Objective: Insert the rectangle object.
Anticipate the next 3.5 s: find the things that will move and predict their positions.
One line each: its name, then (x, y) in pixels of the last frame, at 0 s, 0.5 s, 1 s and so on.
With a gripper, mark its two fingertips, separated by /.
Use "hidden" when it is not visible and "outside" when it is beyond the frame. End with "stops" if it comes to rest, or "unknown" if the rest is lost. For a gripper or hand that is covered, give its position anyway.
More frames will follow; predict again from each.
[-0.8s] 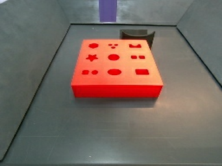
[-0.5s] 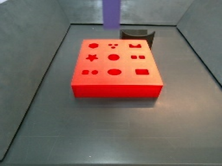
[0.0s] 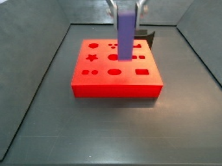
purple rectangular peg: (126, 36) (138, 49) (145, 56) (144, 56) (142, 56) (142, 56) (143, 58) (147, 67)
robot gripper: (116, 29)/(137, 29) (129, 44)/(149, 43) (136, 52)/(155, 51) (135, 52)/(154, 51) (134, 51)/(152, 51) (134, 52)/(152, 52) (135, 56)/(152, 55) (140, 67)/(156, 66)

